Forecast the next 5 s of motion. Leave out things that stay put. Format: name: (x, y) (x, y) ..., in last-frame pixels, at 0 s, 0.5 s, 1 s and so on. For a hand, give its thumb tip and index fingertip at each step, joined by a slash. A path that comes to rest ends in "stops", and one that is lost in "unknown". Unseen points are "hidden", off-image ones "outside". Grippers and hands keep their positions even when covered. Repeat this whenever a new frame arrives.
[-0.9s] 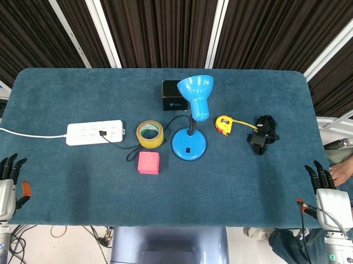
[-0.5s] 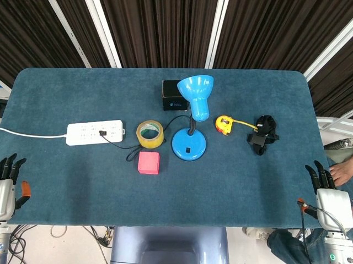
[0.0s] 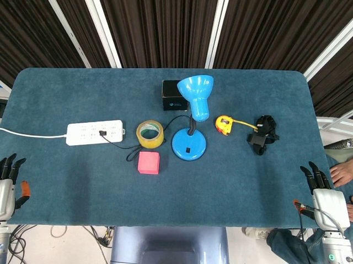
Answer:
right robot hand: (295, 201)/(301, 167) (291, 199)/(293, 163) (260, 182)/(257, 150) (224, 176)/(217, 148) (202, 173)/(197, 148) (197, 173)/(192, 148) (194, 174)/(188, 149) (192, 175)/(187, 150) (195, 179)/(188, 152) (199, 172)/(193, 146) (227, 171)/(222, 142)
human hand on the right: (351, 197)/(344, 205) (341, 199)/(338, 203) stops

